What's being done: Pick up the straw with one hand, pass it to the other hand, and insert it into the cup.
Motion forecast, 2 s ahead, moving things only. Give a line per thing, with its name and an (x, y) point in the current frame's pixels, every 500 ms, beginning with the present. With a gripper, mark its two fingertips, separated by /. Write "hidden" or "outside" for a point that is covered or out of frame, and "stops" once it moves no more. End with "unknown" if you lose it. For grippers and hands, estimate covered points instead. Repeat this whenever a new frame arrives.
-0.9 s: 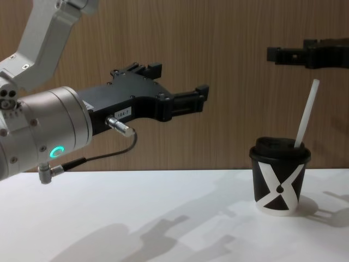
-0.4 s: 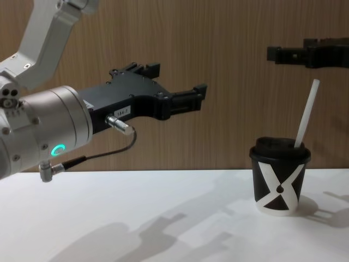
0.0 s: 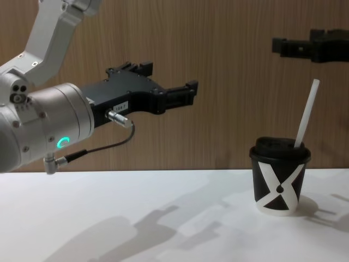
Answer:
left gripper: (147, 68)/(193, 87) (154, 64)/(197, 83) (176, 56)/(217, 77) (186, 48)/(227, 71) (194, 43)/(235, 67)
right gripper: (276, 45)/(315, 36) (284, 40)/(324, 29) (276, 50)/(316, 38) (272, 54)/(311, 42) (268, 57)/(306, 45)

